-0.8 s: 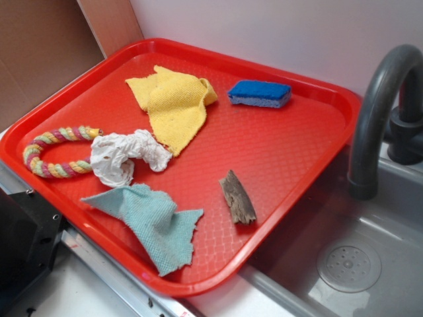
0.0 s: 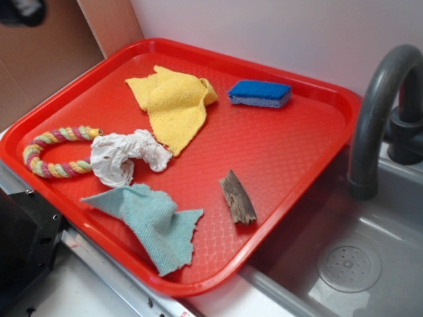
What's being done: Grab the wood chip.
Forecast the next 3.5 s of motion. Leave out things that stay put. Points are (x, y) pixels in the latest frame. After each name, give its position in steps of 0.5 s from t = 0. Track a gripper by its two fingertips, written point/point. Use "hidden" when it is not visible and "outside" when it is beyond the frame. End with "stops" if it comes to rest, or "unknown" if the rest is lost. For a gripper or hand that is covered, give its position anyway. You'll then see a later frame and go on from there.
brown wood chip: (238, 198) (238, 198) (238, 198) (238, 198) (238, 198) (241, 201) (242, 206) (200, 148)
robot's right gripper: outside/(33, 23) (101, 76)/(164, 57) (170, 136)/(233, 117) (201, 177)/(261, 161) (210, 210)/(272, 196) (227, 216)/(273, 205) (227, 219)/(262, 211) (184, 133)/(219, 126)

